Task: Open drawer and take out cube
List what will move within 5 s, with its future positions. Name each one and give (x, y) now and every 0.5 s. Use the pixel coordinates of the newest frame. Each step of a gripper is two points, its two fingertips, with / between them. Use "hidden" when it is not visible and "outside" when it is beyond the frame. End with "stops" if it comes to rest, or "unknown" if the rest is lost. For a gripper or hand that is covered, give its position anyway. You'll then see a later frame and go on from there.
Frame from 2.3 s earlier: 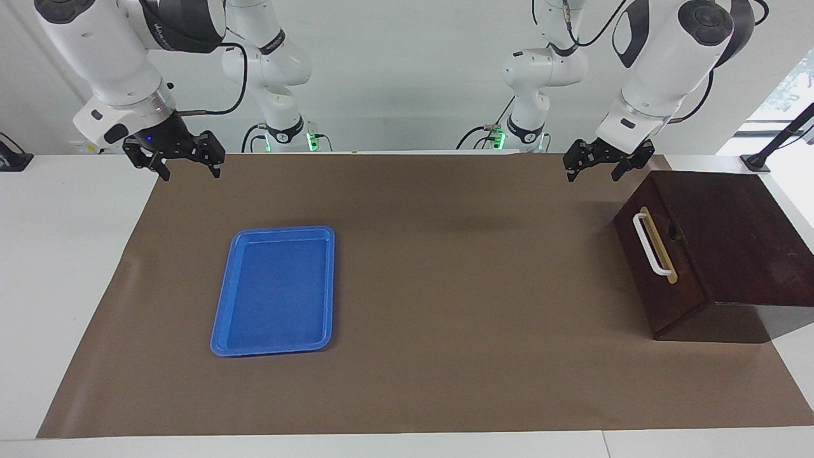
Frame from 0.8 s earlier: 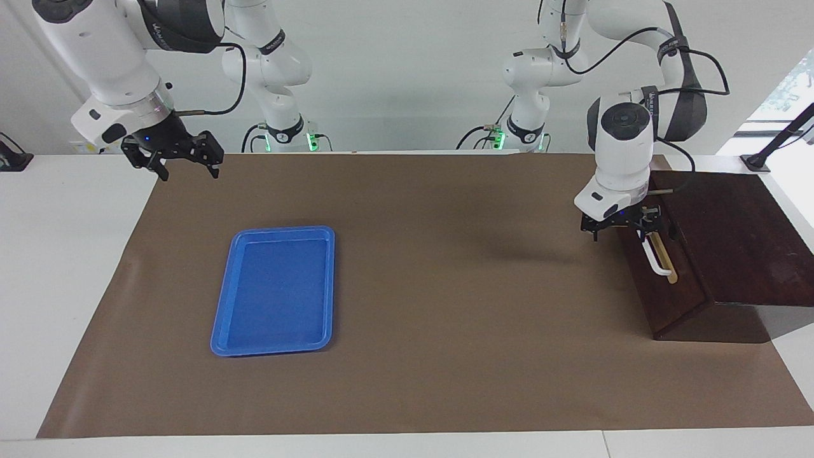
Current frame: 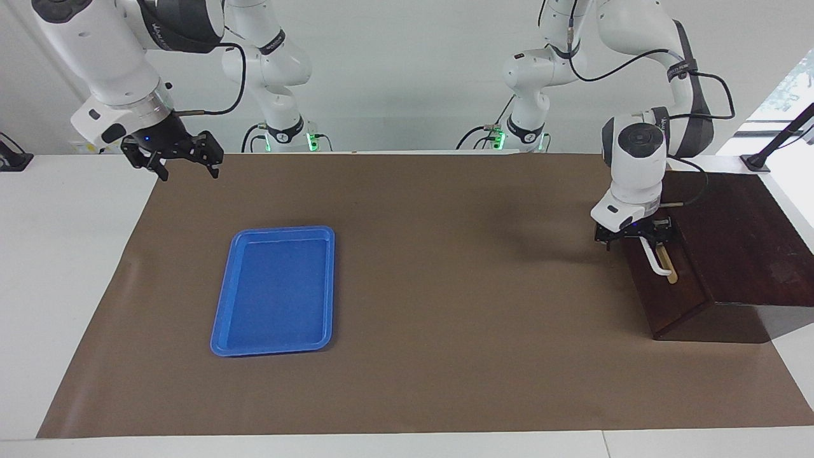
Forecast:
wooden drawer with white handle: (706, 252) (670, 252) (631, 253) stops
yellow cube: hidden (650, 243) (609, 245) (607, 246) (607, 246) (607, 246) (607, 245) (608, 240) (576, 231) (531, 228) (490, 220)
robot's left gripper: (611, 248)/(653, 248) (570, 256)/(609, 252) (514, 251)/(552, 247) (536, 239)/(574, 228) (630, 252)/(649, 226) (630, 269)/(625, 237) (619, 262)/(615, 233) (621, 254)/(619, 235) (601, 244)/(595, 224) (540, 239)/(534, 220) (503, 231)/(496, 213)
robot's right gripper: (167, 177)/(214, 174) (167, 177)/(214, 174) (167, 178)/(214, 175) (165, 178)/(212, 176) (164, 178)/(211, 176) (166, 179)/(213, 176) (185, 177)/(227, 181) (233, 175)/(267, 188) (309, 177)/(331, 199) (381, 191)/(394, 220) (411, 192)/(420, 223)

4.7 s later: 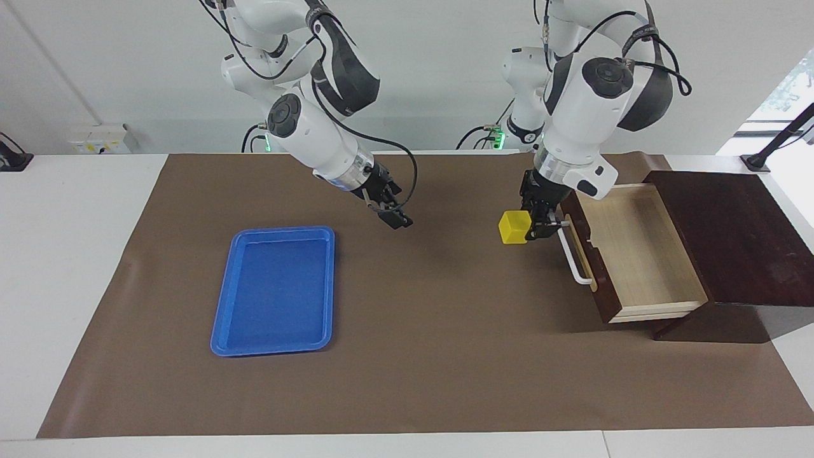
yellow cube: (515, 226) (474, 217) (455, 213) (449, 212) (447, 211) (446, 211) (446, 211) (447, 212) (430, 221) (386, 239) (326, 261)
robot's left gripper: (531, 238)/(524, 219) (488, 228)/(481, 209) (467, 222)/(461, 204) (463, 222)/(457, 204) (462, 222)/(456, 204) (462, 222)/(456, 204) (462, 223)/(456, 205) (463, 225)/(456, 203) (491, 237)/(479, 205) (535, 248)/(521, 216) (546, 253)/(535, 222)
robot's right gripper: (399, 193)/(409, 223) (423, 194)/(433, 224) (428, 200)/(438, 230) (434, 200)/(445, 229) (437, 201)/(447, 231) (438, 205)/(447, 231) (441, 210)/(446, 228) (440, 211)/(446, 229) (434, 215)/(439, 233) (382, 236)/(383, 256) (320, 258)/(320, 278)

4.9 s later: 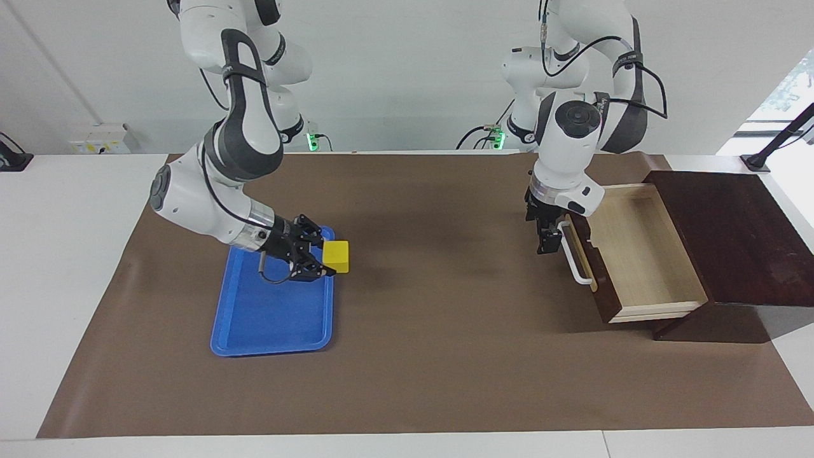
wooden drawer with white handle: (631, 253) (631, 253) (655, 253) (703, 254) stops
yellow cube: (334, 256) (297, 280) (286, 283) (282, 281) stops
robot's left gripper: (543, 252)/(531, 222) (579, 257)/(568, 226) (611, 259)/(598, 228) (674, 257)/(655, 227) (664, 250)/(648, 218) (630, 217)/(637, 187) (596, 188)/(628, 173) (587, 186)/(626, 179) (589, 178)/(630, 175) (588, 176)/(629, 173) (583, 175)/(624, 172)
robot's right gripper: (334, 252)/(334, 272) (295, 276)/(293, 296) (284, 279)/(283, 298) (282, 277)/(281, 295) (275, 268)/(277, 298) (275, 268)/(277, 297) (275, 265)/(277, 295) (277, 247)/(279, 278) (266, 210)/(283, 236) (223, 202)/(265, 208) (183, 190)/(231, 187)

